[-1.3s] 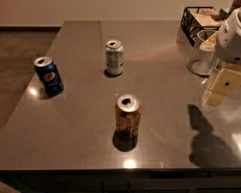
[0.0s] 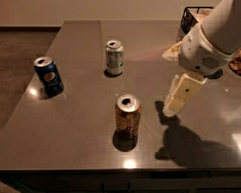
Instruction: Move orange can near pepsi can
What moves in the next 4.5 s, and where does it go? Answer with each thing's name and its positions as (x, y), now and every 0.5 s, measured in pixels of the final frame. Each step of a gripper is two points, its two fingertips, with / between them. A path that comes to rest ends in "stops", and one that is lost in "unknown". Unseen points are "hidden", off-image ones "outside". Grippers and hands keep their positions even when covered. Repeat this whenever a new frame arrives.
orange can: (128, 116) (128, 116) (128, 116) (127, 113) (125, 109) (113, 97) (101, 84) (90, 77) (81, 81) (72, 84)
robot gripper: (168, 113)/(163, 56) (153, 123)/(146, 65) (137, 133)/(128, 73) (130, 124)/(124, 81) (123, 116)/(120, 89) (109, 102)/(109, 78) (96, 89)/(98, 68) (83, 80)/(87, 61) (73, 84)/(78, 66) (63, 87)/(69, 68)

